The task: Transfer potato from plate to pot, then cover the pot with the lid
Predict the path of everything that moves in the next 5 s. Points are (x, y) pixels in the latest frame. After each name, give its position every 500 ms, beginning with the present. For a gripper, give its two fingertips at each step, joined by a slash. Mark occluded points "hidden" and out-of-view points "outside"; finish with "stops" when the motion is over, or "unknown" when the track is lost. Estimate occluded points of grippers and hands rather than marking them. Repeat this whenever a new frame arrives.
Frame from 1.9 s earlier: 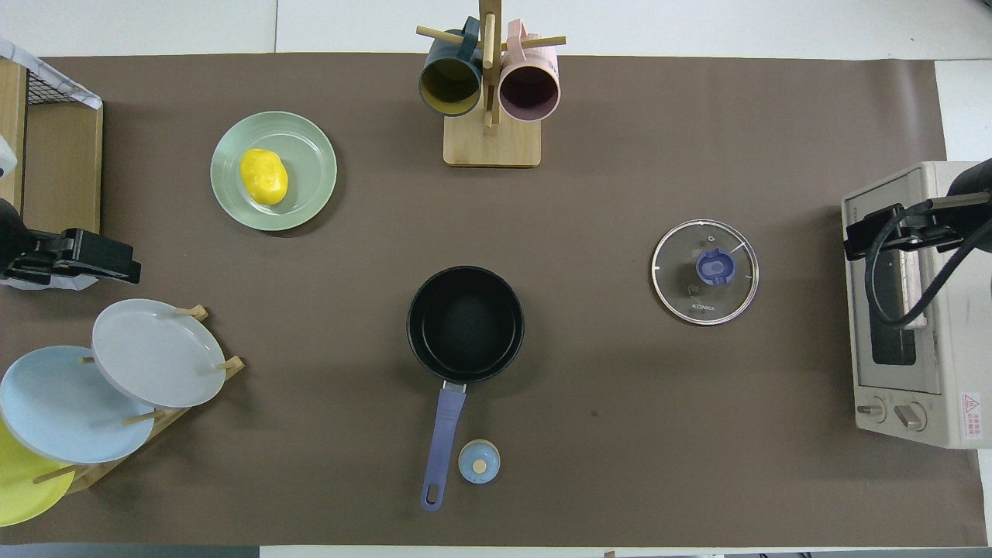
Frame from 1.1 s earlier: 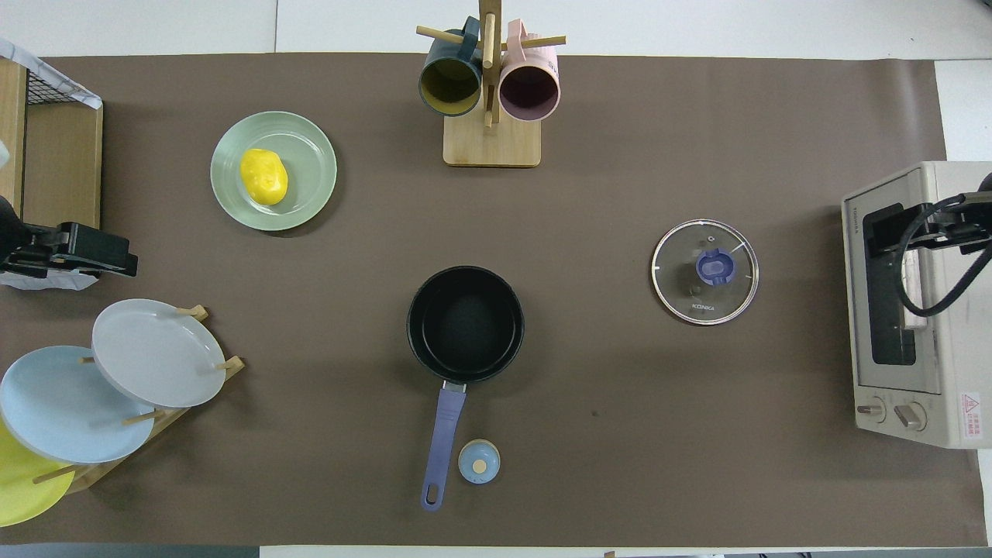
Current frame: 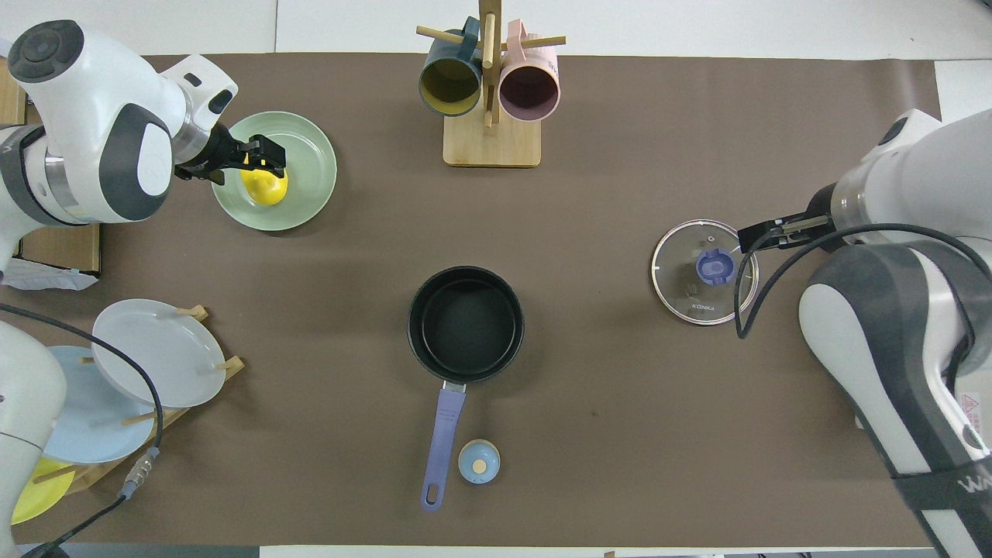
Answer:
yellow potato: (263, 177) (263, 177) (263, 177) (262, 178) (247, 180) (335, 254) (415, 300) (466, 325) (462, 332) (471, 341) (477, 342)
glass lid with blue knob: (704, 271) (704, 271) (704, 271) (704, 271) (704, 271) (704, 271) (704, 271) (703, 271) (698, 265) (652, 254) (636, 253)
robot's left gripper: (278, 169)/(223, 177) (281, 155)/(227, 161) (284, 158)/(230, 162) (280, 163)/(237, 166) (268, 162)/(229, 167) (341, 223)/(294, 239) (483, 306)/(441, 316) (480, 302)/(439, 305) (478, 313)/(439, 315) (490, 326)/(453, 327) (500, 333)/(453, 332)
robot's right gripper: (819, 231)/(750, 243) (753, 239)/(696, 252) (746, 255)/(692, 267) (743, 255)/(689, 267) (737, 255)/(687, 267) (730, 257)/(684, 268) (730, 256)/(684, 268) (727, 258)/(687, 268) (723, 253)/(686, 263) (676, 234)/(635, 247) (660, 237)/(618, 249)

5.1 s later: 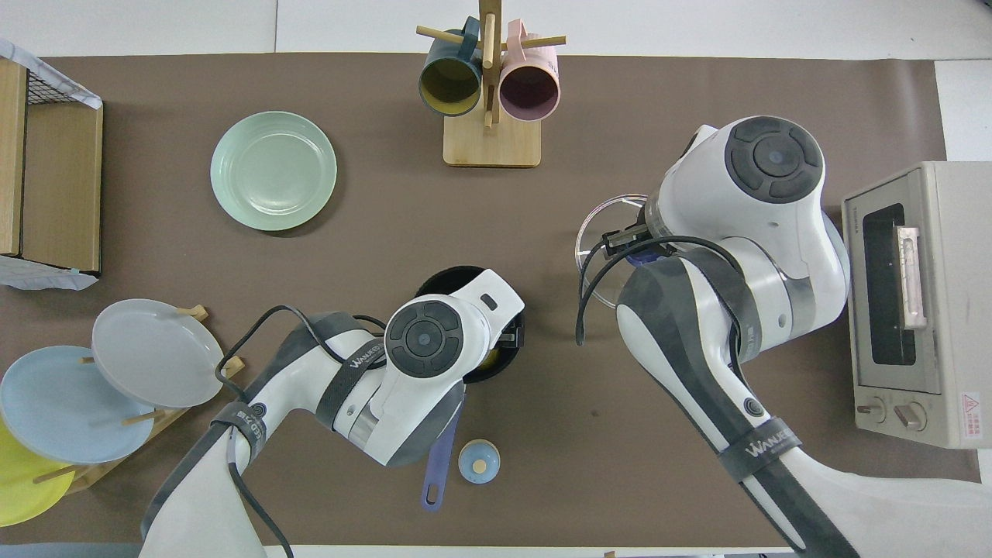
glass lid with blue knob: (635, 254) (635, 254) (543, 268) hidden hidden hidden hidden hidden hidden (467, 324) (467, 324)
robot's left gripper: (504, 334)/(449, 332) (429, 274)/(366, 277) (188, 216)/(111, 230) (121, 248)/(33, 261) (117, 260)/(28, 269) (113, 263)/(23, 271) (124, 271)/(36, 277) (120, 266)/(32, 272) stops
robot's right gripper: (659, 237)/(618, 249) (658, 237)/(617, 249) (544, 268)/(499, 273) (482, 293)/(439, 294) (476, 304)/(433, 305) (478, 312)/(434, 314) (483, 318)/(440, 320) stops

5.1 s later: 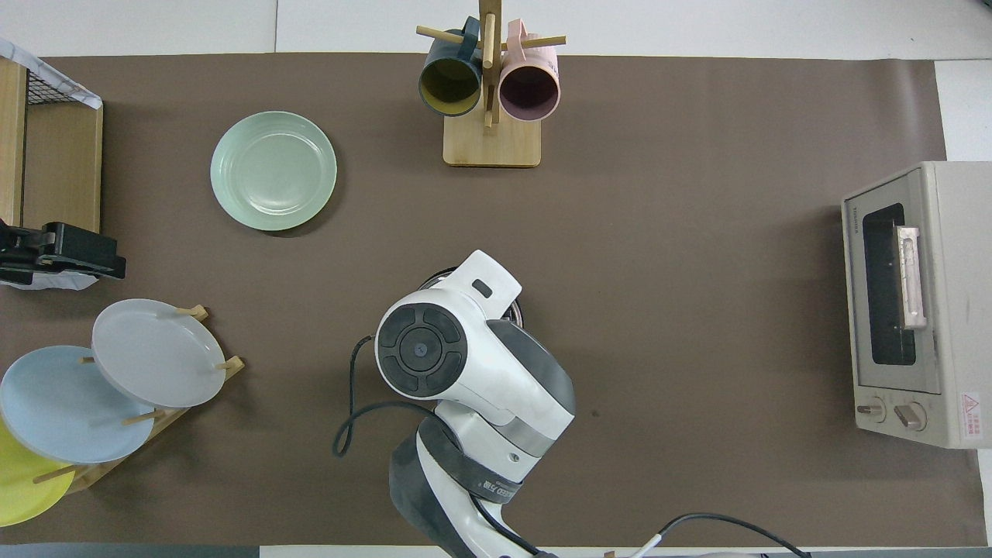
robot's right gripper: (483, 317)/(440, 319) (484, 314)/(442, 318) (483, 311)/(441, 316) (484, 311)/(442, 315) (496, 306)/(436, 312) (519, 276)/(452, 283) (732, 224)/(646, 242) (905, 245)/(816, 269) (928, 254)/(839, 273) (942, 256)/(852, 272) (959, 257)/(870, 270)

